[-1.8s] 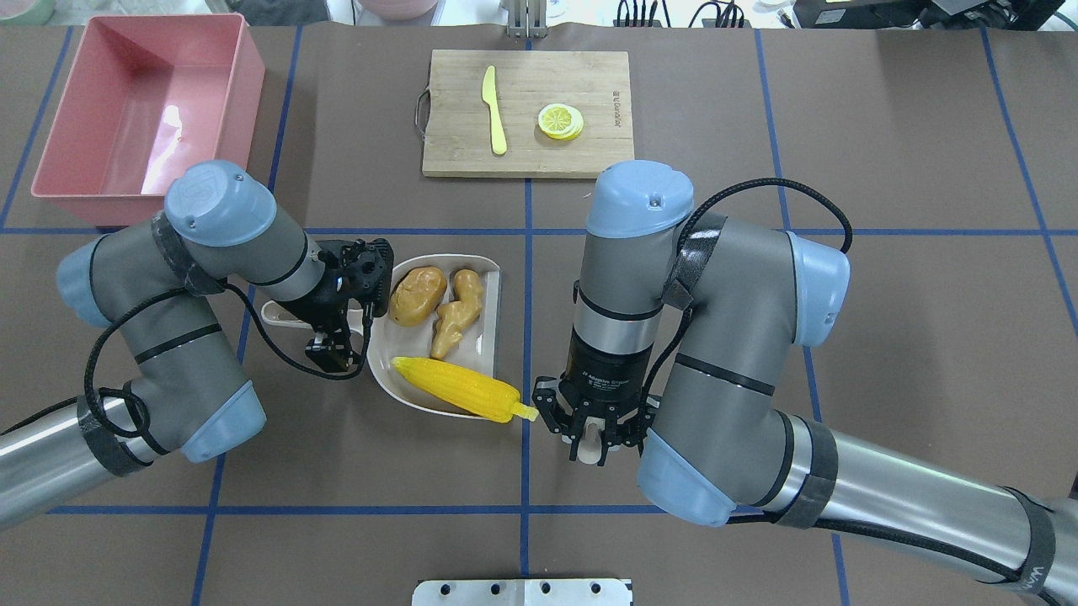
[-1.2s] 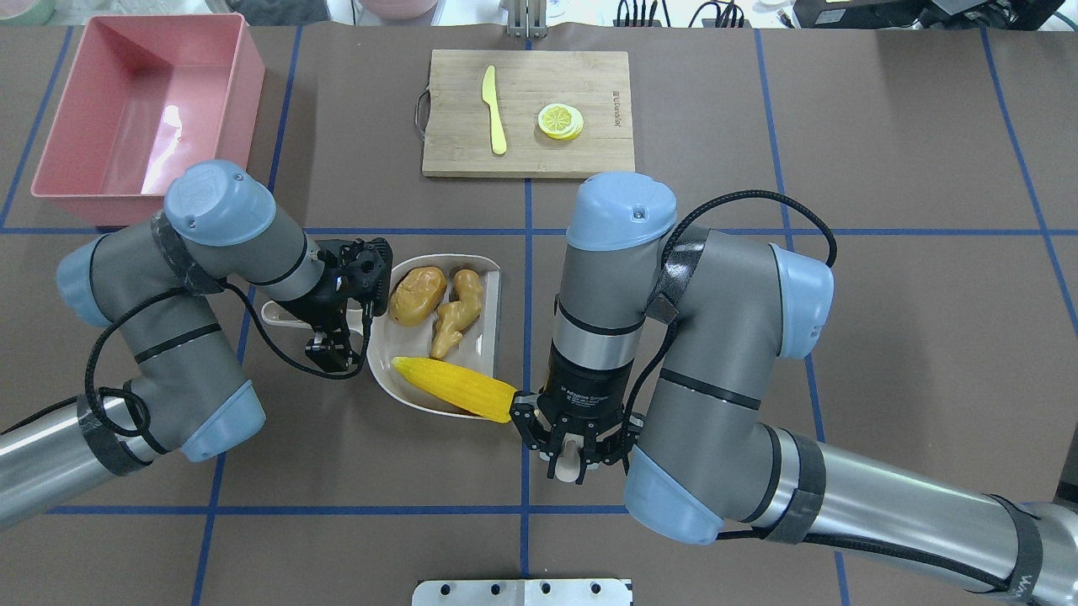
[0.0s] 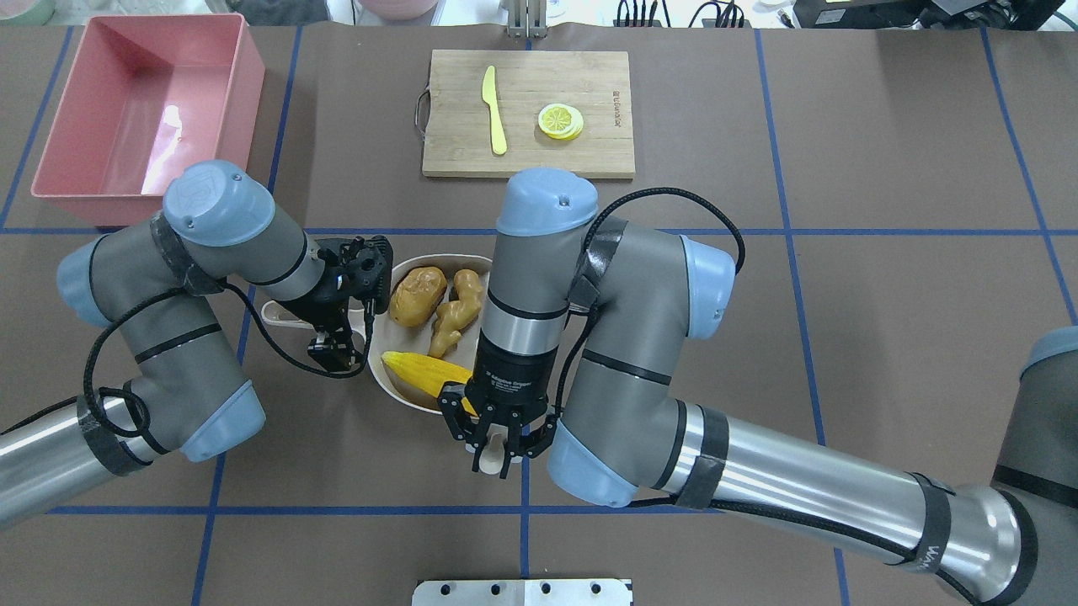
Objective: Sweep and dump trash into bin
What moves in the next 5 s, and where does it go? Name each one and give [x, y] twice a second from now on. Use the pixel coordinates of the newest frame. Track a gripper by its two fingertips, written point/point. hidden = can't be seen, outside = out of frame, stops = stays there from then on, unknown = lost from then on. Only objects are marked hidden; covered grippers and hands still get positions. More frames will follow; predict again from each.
white brush with black bristles: [499, 387] [506, 319] [527, 264] [660, 256] [817, 268] [914, 281] [1011, 293] [1050, 306] [1042, 317] [1032, 324] [1027, 323]
yellow corn cob: [451, 384] [451, 384] [451, 384] [451, 384] [451, 384] [451, 384] [451, 384] [451, 384] [451, 384] [452, 383] [459, 356]
robot's right gripper: [478, 473]/[501, 478] [460, 415]/[482, 422] [497, 344]/[519, 353] [653, 374]/[676, 382] [857, 369]/[881, 370] [988, 381]/[1012, 380] [1071, 402]/outside outside outside [1075, 431]/outside [1063, 425]/outside

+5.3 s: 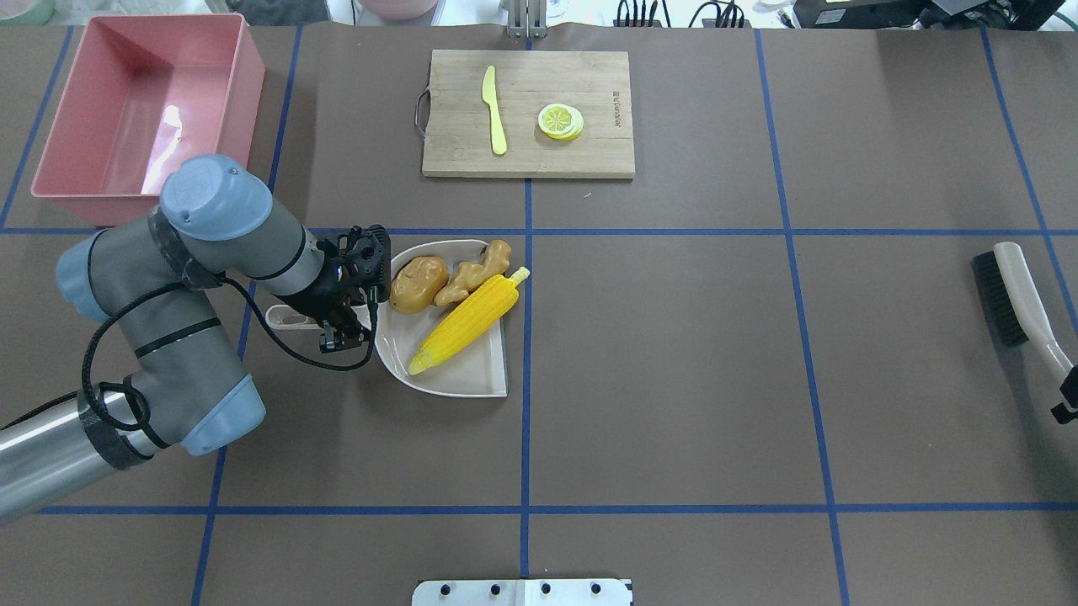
white dustpan: [416, 318] [417, 318] [421, 317] [429, 307] [439, 289] [450, 271] [351, 212] [229, 144] [106, 76] [90, 74] [96, 86]
yellow corn cob: [468, 322] [469, 322] [473, 320] [480, 309] [488, 291] [497, 274] [392, 206] [263, 127] [133, 48] [115, 41] [122, 50]
brown potato: [418, 283] [420, 283] [425, 282] [431, 272] [436, 254] [442, 237] [337, 192] [207, 141] [77, 90] hidden hidden
tan ginger root: [475, 274] [476, 273] [481, 271] [488, 258] [497, 237] [505, 216] [388, 160] [242, 97] [96, 33] hidden hidden
robot's left gripper: [372, 320]/[371, 340] [374, 319]/[373, 339] [378, 317]/[376, 338] [382, 314]/[381, 335] [392, 303]/[390, 325] [398, 275]/[400, 298] [386, 208]/[390, 231] [277, 124]/[289, 144] [71, 118]/[89, 132] [13, 185]/[30, 194] [15, 226]/[30, 227]
robot's right gripper: [1056, 423]/[1074, 424] [1043, 422]/outside [1041, 413]/outside [1072, 388]/outside outside outside outside outside outside outside outside

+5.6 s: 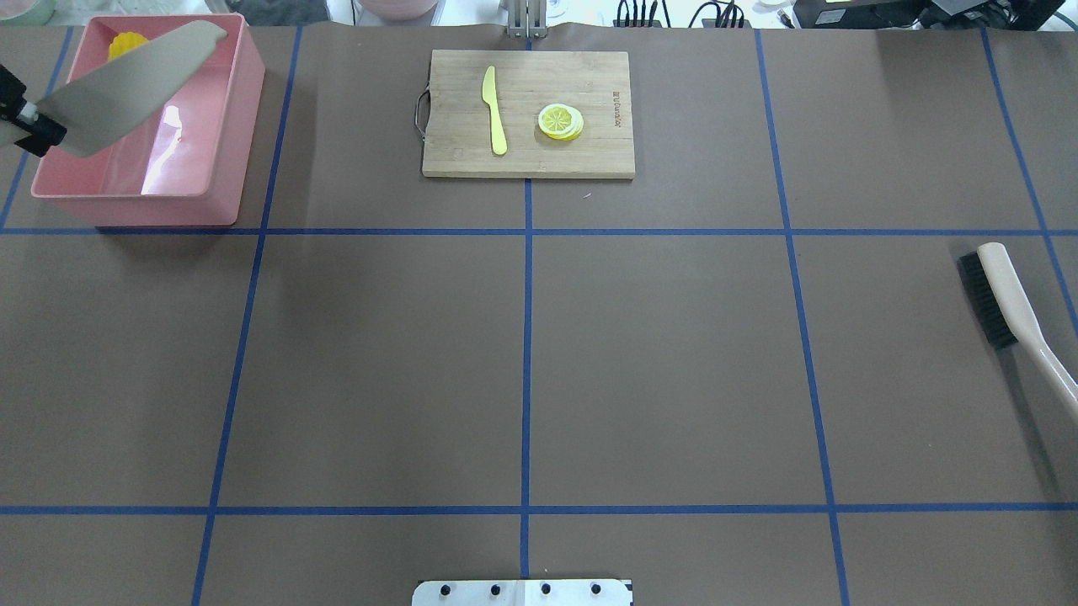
white dustpan: [104, 101] [109, 87] [114, 74] [121, 65] [132, 70] [143, 75] [210, 88] [356, 147] [388, 223] [393, 285] [397, 316]
yellow corn cob: [130, 61] [151, 71] [172, 82] [187, 89] hidden hidden hidden [187, 89] stops
robot's left gripper: [64, 155]/[76, 145] [93, 128]/[101, 112] [92, 127]/[99, 110] [89, 125]/[96, 108] [80, 114]/[85, 99] [96, 123]/[100, 124] [206, 130]/[212, 149] [325, 160]/[329, 185] [339, 240]/[339, 263] [347, 292]/[346, 314] [355, 301]/[348, 322]

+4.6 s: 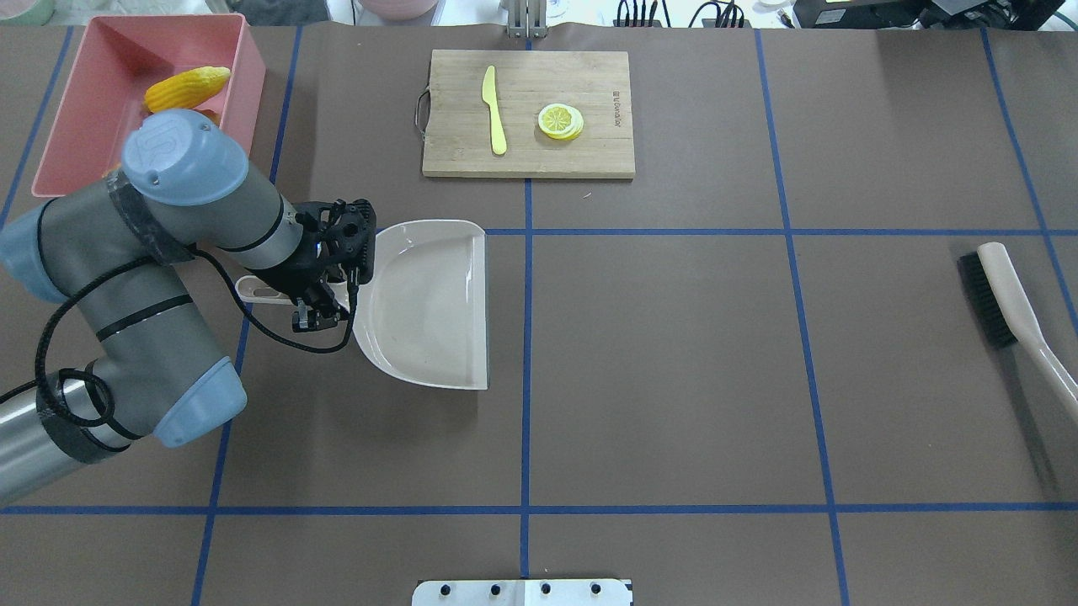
white dustpan: [394, 301] [398, 319] [401, 331] [403, 326] [405, 323] [408, 323] stops
robot's left gripper: [350, 296]/[348, 318] [356, 306]/[347, 327] [358, 313]/[352, 333] [359, 311]/[354, 331] [363, 310]/[357, 331] [364, 310]/[359, 330] [365, 304]/[357, 334] [361, 270]/[346, 329] [303, 188]/[294, 253] [76, 37]/[92, 109] outside

